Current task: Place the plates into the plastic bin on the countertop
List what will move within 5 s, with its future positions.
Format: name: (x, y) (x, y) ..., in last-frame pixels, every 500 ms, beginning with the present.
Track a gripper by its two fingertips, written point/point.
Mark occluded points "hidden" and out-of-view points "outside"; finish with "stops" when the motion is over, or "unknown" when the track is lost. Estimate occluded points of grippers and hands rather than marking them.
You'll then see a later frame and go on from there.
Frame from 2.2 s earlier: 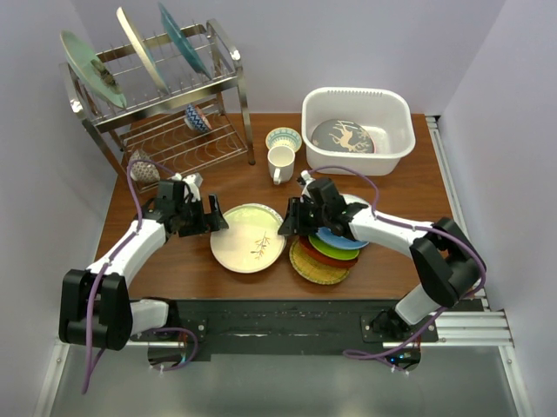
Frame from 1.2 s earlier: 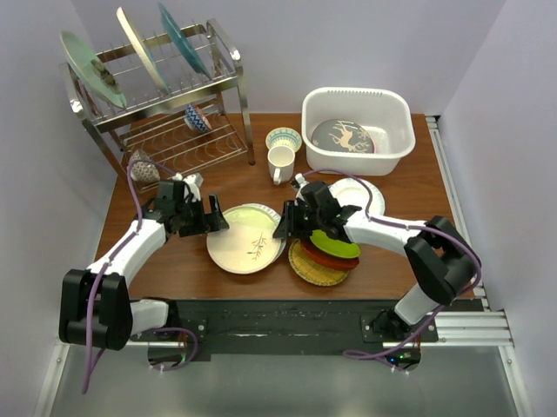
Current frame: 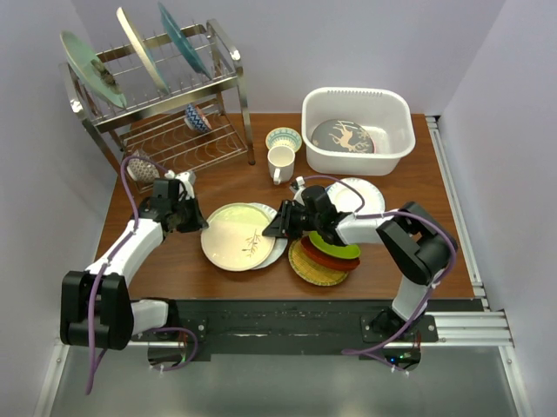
cream and green plate with sprig pattern: (238, 237) (238, 237) (232, 242) (233, 243) (237, 241) (243, 234) (262, 214) (284, 185) (300, 162) (317, 146) (338, 127)
robot's left gripper: (207, 225)/(207, 225) (207, 225)/(207, 225) (199, 226)/(223, 222) (191, 219)/(217, 215) (186, 215)/(213, 210) stops
robot's right gripper: (262, 234)/(267, 236) (262, 234)/(265, 235) (257, 233)/(259, 234) (258, 233)/(260, 234) (260, 230)/(263, 230) (265, 224)/(268, 225) (287, 203)/(290, 204) (309, 177)/(311, 178) (328, 158)/(330, 160) (342, 139)/(344, 141) (364, 129)/(365, 132)

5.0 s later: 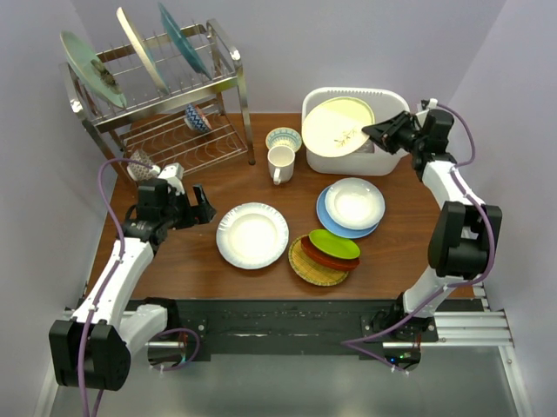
cream and green plate with sprig pattern: (339, 127) (343, 122) (348, 113) (349, 122) (348, 128) (348, 132) (350, 134) (352, 137) stops
robot's right gripper: (363, 129)/(364, 132) (368, 125)/(369, 128) (373, 117)/(374, 120) (372, 126)/(373, 129) (370, 130)/(372, 132) (368, 133)/(369, 136) (367, 128)/(374, 140) (371, 132)/(382, 142) (354, 144)/(369, 150) (357, 121)/(374, 126) (341, 153)/(358, 157)

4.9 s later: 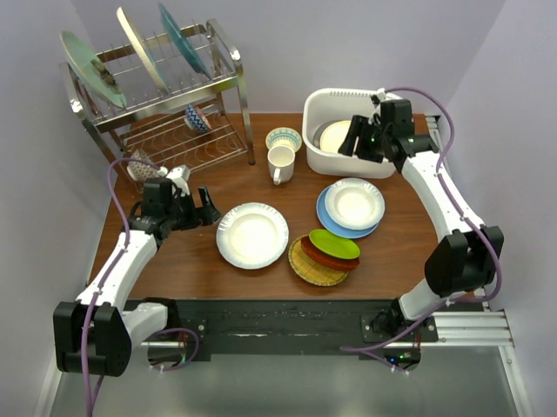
lime green plate: (334, 244) (334, 244) (334, 244) (334, 244) (334, 244) (334, 244) (335, 246) (331, 255) (324, 267) (321, 272) (321, 272)
dark red plate: (330, 253) (330, 253) (330, 253) (330, 253) (330, 253) (330, 253) (331, 256) (330, 263) (326, 273) stops
robot's left gripper: (195, 219)/(220, 215) (198, 219)/(222, 215) (200, 222)/(224, 218) (208, 234)/(224, 230) (216, 236)/(224, 234) (224, 232)/(224, 232) (220, 225)/(220, 224) (213, 218)/(213, 218) (216, 226)/(216, 226) stops
robot's right gripper: (341, 150)/(358, 153) (352, 190)/(370, 195) (342, 207)/(358, 211) (325, 214)/(339, 216) (310, 228)/(323, 229) (300, 230)/(313, 231) (292, 234)/(305, 235) (279, 243)/(292, 244) (273, 237)/(286, 239) (270, 229)/(279, 231) (270, 231)/(276, 232)

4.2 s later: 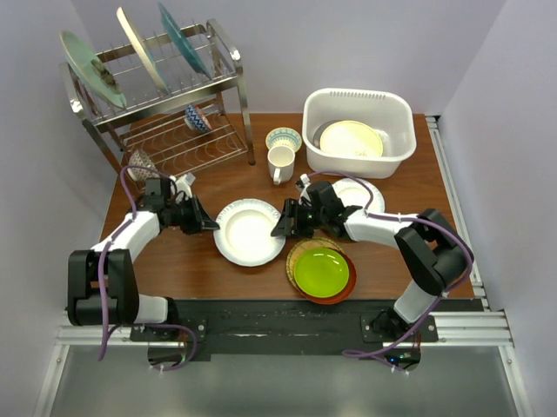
large white plate: (250, 232) (247, 231) (245, 231) (244, 230) (245, 229) (244, 233) (252, 234) (267, 226) (284, 208) (289, 184) (295, 161)
robot's left gripper: (216, 227)/(216, 227) (214, 227)/(214, 227) (213, 226)/(213, 226) (213, 224)/(213, 224) (213, 223)/(214, 223) (209, 222)/(228, 218) stops
robot's right gripper: (272, 234)/(284, 236) (271, 229)/(278, 231) (270, 232)/(275, 233) (267, 235)/(270, 236) (269, 234)/(269, 234) (268, 236)/(268, 236) (279, 237)/(279, 237) (289, 229)/(290, 229) (309, 211)/(310, 211) (312, 187)/(312, 187) (320, 169)/(320, 169)

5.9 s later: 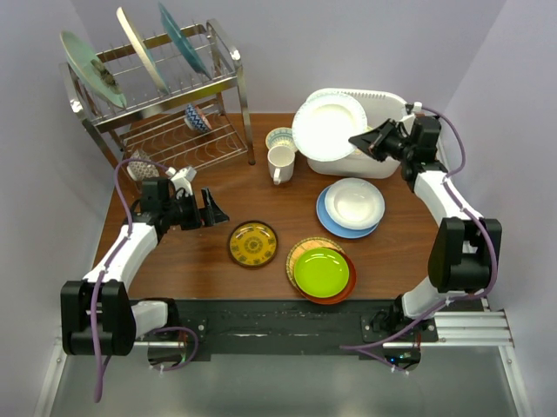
large white plate: (330, 127) (341, 116) (347, 114) (347, 122) (347, 129) (347, 132) (348, 133) stops
robot's left gripper: (208, 221)/(228, 218) (208, 221)/(228, 218) (209, 222)/(228, 218) (209, 222)/(229, 219) (209, 223)/(229, 219) (209, 223)/(229, 220) (209, 224)/(229, 220) (209, 224)/(229, 220) (212, 220)/(230, 217) (232, 216)/(250, 215) (263, 217)/(283, 218)
robot's right gripper: (351, 140)/(351, 140) (361, 130)/(361, 130) (365, 128)/(365, 128) (365, 134)/(365, 134) (364, 141)/(364, 141) (364, 138)/(365, 141) (367, 130)/(373, 141) (380, 108)/(390, 121) (376, 145)/(386, 157) (369, 181)/(380, 191) (380, 191)/(390, 202)

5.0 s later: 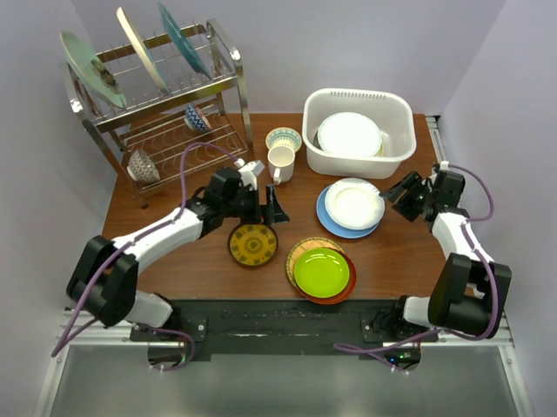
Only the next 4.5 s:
blue plate: (348, 211) (348, 211) (348, 211) (349, 210) (353, 206) (353, 198) (341, 199) (337, 207) stops
robot's left gripper: (268, 218)/(288, 218) (308, 209)/(328, 209) (322, 203)/(342, 203) (325, 213)/(341, 212) (343, 209)/(343, 209) (337, 210)/(337, 210) (323, 211)/(323, 211) (324, 214)/(324, 214) (326, 211)/(326, 211) (319, 214)/(327, 210)
robot's right gripper: (381, 194)/(391, 205) (378, 209)/(386, 217) (378, 205)/(382, 209) (377, 204)/(381, 207) (377, 204)/(381, 208) (381, 194)/(393, 204) (373, 203)/(383, 214) (370, 200)/(378, 210) (369, 201)/(372, 205) (368, 200)/(368, 200)

